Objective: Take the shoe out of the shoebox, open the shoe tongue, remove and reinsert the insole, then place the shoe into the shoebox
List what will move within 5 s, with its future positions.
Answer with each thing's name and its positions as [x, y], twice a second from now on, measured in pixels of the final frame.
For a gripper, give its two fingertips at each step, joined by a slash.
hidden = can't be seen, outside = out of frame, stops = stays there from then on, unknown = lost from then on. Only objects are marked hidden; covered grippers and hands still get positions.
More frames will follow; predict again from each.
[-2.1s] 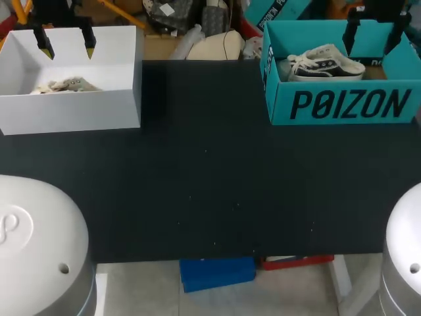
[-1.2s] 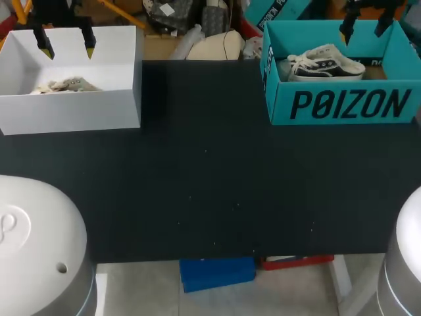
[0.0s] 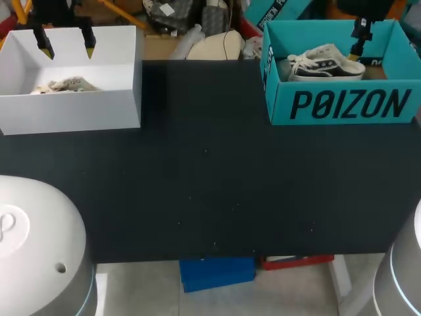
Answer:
black and white canvas sneaker: [323, 68] [323, 68] [323, 68] [323, 68] [323, 68] [328, 64] [340, 43] [333, 18] [300, 27] [262, 62] [224, 97]
robot's right gripper: [350, 59]/[354, 39] [338, 61]/[338, 51] [329, 68]/[327, 60] [323, 81]/[321, 74] [323, 84]/[323, 80] [328, 76]/[328, 76] [345, 55]/[345, 54] [340, 26]/[340, 26] [287, 15]/[287, 14] [245, 68]/[245, 67] [225, 109]/[225, 108]

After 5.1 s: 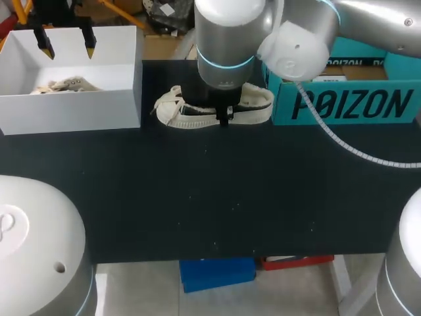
black and white canvas sneaker: [214, 106] [203, 135] [199, 150] [200, 157] [201, 163] stops
robot's right gripper: [220, 117]/[220, 117] [206, 146]/[206, 145] [200, 170]/[200, 170] [208, 178]/[208, 176] [216, 161]/[219, 138] [236, 136]/[234, 106] [251, 137]/[247, 107] [253, 138]/[250, 108] [260, 147]/[252, 118] [258, 155]/[252, 128] [251, 164]/[243, 138]

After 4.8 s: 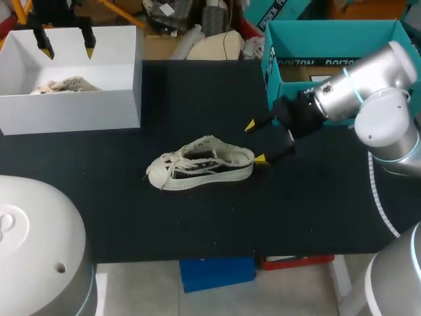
robot's left gripper: [53, 56]/[88, 56] [53, 56]/[88, 56] [53, 56]/[88, 56] [53, 56]/[88, 56] [53, 56]/[88, 56] [53, 56]/[88, 56] [53, 56]/[88, 56] [79, 63]/[113, 62] [101, 87]/[137, 89] [113, 102]/[150, 102] [152, 126]/[189, 131]
robot's right gripper: [253, 161]/[246, 135] [246, 167]/[238, 142] [239, 175]/[231, 151] [234, 177]/[228, 156] [233, 179]/[229, 158] [234, 181]/[233, 160] stops

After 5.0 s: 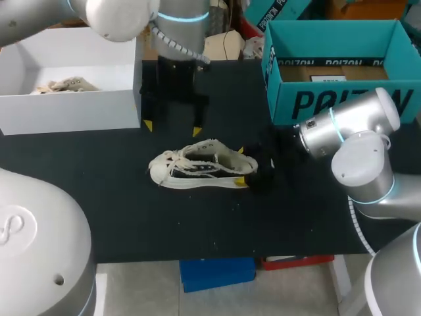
robot's left gripper: [152, 126]/[189, 131] [177, 144]/[211, 153] [189, 148]/[221, 159] [187, 152]/[217, 163] [188, 154]/[210, 164] [201, 161]/[202, 161] [198, 147]/[199, 148] [175, 141]/[175, 141] [147, 144]/[164, 149] [123, 147]/[156, 156] [138, 133]/[160, 143]

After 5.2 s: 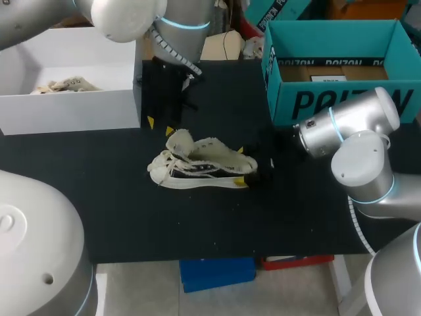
robot's left gripper: [154, 127]/[166, 134] [188, 134]/[188, 134] [193, 136]/[193, 136] [202, 134]/[202, 134] [201, 138]/[201, 138] [203, 147]/[203, 147] [212, 154]/[212, 154] [213, 170]/[213, 170] [211, 180]/[211, 180] [212, 182]/[212, 182] [213, 178]/[210, 186]

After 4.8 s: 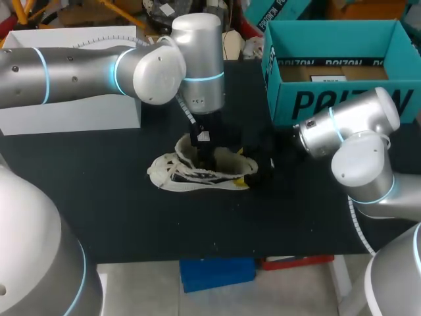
robot's left gripper: [212, 182]/[211, 185] [210, 178]/[209, 182] [206, 179]/[205, 185] [203, 179]/[203, 186] [201, 177]/[202, 182] [201, 169]/[202, 175] [203, 176]/[203, 177] [206, 174]/[206, 174] [209, 174]/[209, 174] [211, 159]/[211, 159] [212, 160]/[212, 160]

